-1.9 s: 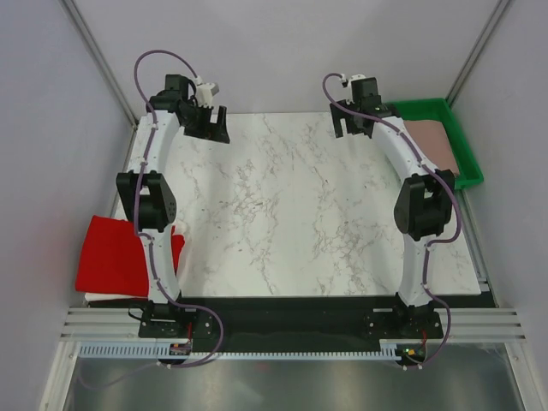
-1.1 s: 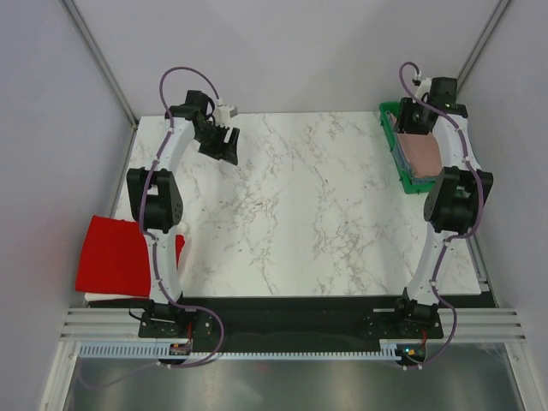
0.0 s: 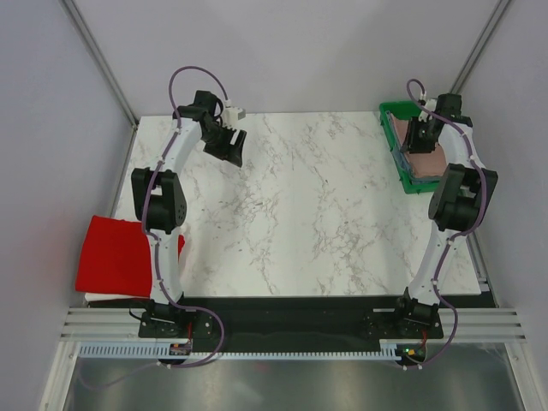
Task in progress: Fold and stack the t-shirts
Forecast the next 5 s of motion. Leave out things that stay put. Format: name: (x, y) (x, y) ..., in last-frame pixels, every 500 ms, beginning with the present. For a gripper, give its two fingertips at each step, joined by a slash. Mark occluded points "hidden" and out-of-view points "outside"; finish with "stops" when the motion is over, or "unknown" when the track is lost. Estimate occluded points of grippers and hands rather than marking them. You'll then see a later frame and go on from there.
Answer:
pink t-shirt with pixel print: (428, 148) (428, 148) (429, 147) (399, 138) (349, 147) (289, 172) (260, 198) (288, 197) stops
robot's left gripper: (225, 159)/(242, 165) (228, 158)/(244, 165) (227, 155)/(244, 163) (226, 147)/(246, 154) (208, 155)/(228, 165) (192, 149)/(214, 160) (181, 144)/(205, 155) (176, 152)/(200, 162) (156, 168)/(181, 172) (152, 184)/(176, 186) (154, 189)/(177, 190)
robot's right gripper: (401, 151)/(410, 152) (404, 151)/(407, 151) (411, 148)/(411, 148) (425, 98)/(425, 98) (362, 90)/(362, 90) (289, 112)/(289, 112) (330, 128)/(331, 127) (285, 167)/(290, 154) (246, 203)/(249, 193) (228, 201)/(230, 191) (229, 205)/(231, 199)

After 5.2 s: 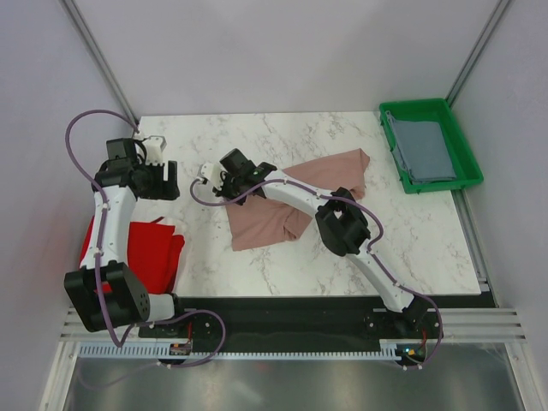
robot's right gripper: (229, 201)/(229, 200) (232, 201)/(232, 200) (235, 194)/(235, 194) (239, 203)/(241, 195) (249, 258)/(248, 248) (241, 250)/(240, 239) (237, 245)/(237, 245) (225, 211)/(224, 202) (271, 242)/(269, 232) (275, 241)/(274, 231) (271, 232)/(271, 232)

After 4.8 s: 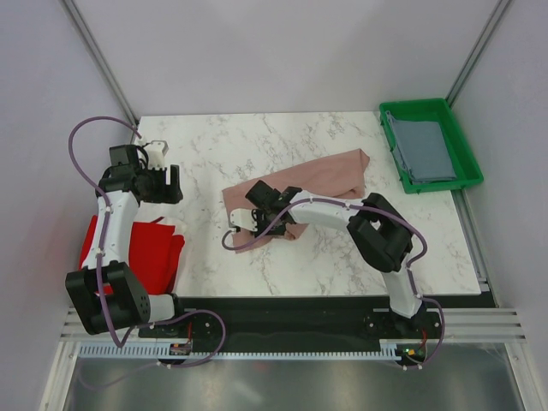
pink t-shirt with pixel print: (289, 197) (289, 190) (248, 184) (273, 197) (281, 197) (281, 197) (281, 197) (281, 197) (281, 197) (283, 187) (274, 165)
robot's left gripper: (158, 194)/(181, 196) (159, 194)/(181, 196) (150, 169)/(175, 172) (172, 175)/(193, 180) (170, 183)/(192, 187) (160, 186)/(183, 190) (161, 192)/(184, 196) (161, 193)/(185, 197) (161, 193)/(185, 197) (159, 187)/(183, 191) (155, 161)/(181, 167)
robot's right gripper: (272, 234)/(272, 231) (253, 204)/(253, 204) (249, 99)/(249, 99) (340, 127)/(340, 127) (285, 184)/(287, 174) (275, 263)/(272, 256) (270, 267)/(266, 257) (269, 265)/(265, 256) (265, 259)/(265, 259) (238, 185)/(238, 185) (263, 36)/(263, 36)

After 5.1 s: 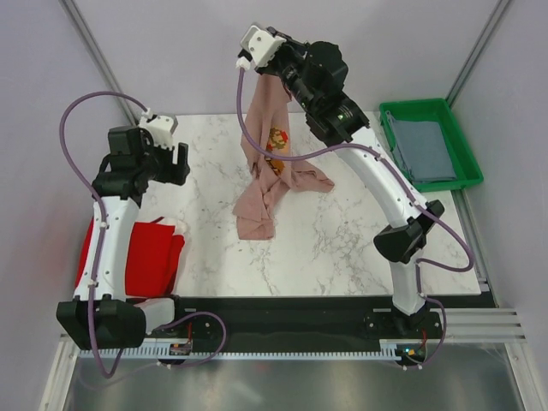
pink t-shirt with pixel print: (272, 161) (282, 170) (284, 171) stops
robot's left gripper: (165, 162)/(189, 169) (222, 203)/(239, 213) (251, 199)/(264, 210) (255, 205)/(265, 215) (257, 207)/(266, 217) (261, 209)/(265, 214) (259, 207)/(266, 215) (258, 207)/(265, 216) (257, 208)/(263, 216) (257, 210)/(257, 210) (232, 182)/(232, 182)
robot's right gripper: (271, 27)/(271, 27) (312, 70)/(312, 70) (320, 76)/(320, 76) (326, 79)/(326, 79) (327, 79)/(327, 79) (327, 79)/(327, 79) (330, 82)/(330, 82) (331, 83)/(331, 83) (332, 84)/(332, 84) (331, 84)/(331, 84) (339, 83)/(339, 83)

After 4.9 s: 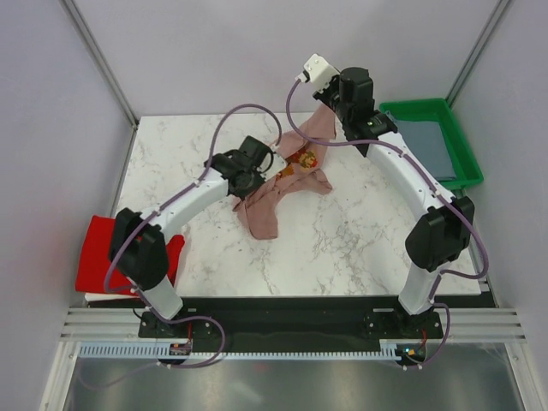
pink t-shirt with pixel print: (288, 170) (282, 165) (285, 169) (282, 169) (281, 170) (281, 170) (281, 170) (281, 170) (281, 170) (280, 169) (271, 156)
robot's left gripper: (239, 188)/(239, 188) (218, 178)/(218, 178) (224, 195)/(224, 195) (207, 181)/(207, 181) (204, 183)/(213, 190) (200, 180)/(209, 185) (203, 184)/(211, 188) (200, 185)/(207, 188) (204, 188)/(208, 190) (206, 188)/(206, 188) (184, 129)/(184, 129)
robot's right gripper: (336, 83)/(336, 83) (347, 81)/(347, 81) (346, 82)/(346, 82) (346, 83)/(346, 83) (346, 84)/(346, 84) (346, 84)/(346, 84) (346, 85)/(346, 85) (346, 85)/(346, 85) (346, 85)/(346, 85) (346, 85)/(346, 85) (364, 44)/(364, 44)

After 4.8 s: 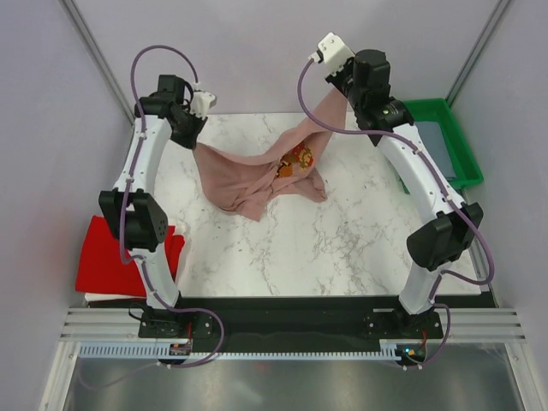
pink t-shirt with pixel print: (271, 163) (271, 142) (303, 161) (298, 202) (292, 244) (288, 231) (287, 202) (287, 201) (288, 201) (288, 206) (289, 211)
robot's left gripper: (194, 147)/(194, 147) (158, 110)/(158, 110) (108, 128)/(108, 128) (74, 135)/(74, 135) (171, 140)/(171, 140) (196, 154)/(196, 154) (198, 131)/(198, 131) (203, 136)/(203, 136) (198, 133)/(198, 133) (198, 145)/(198, 145) (197, 155)/(197, 155)
robot's right gripper: (351, 68)/(351, 68) (404, 36)/(404, 36) (507, 66)/(507, 66) outside (402, 93)/(402, 93) (348, 109)/(348, 109) (348, 91)/(348, 91) (353, 107)/(353, 107) (365, 96)/(365, 96) (367, 121)/(367, 121) (372, 136)/(372, 136)

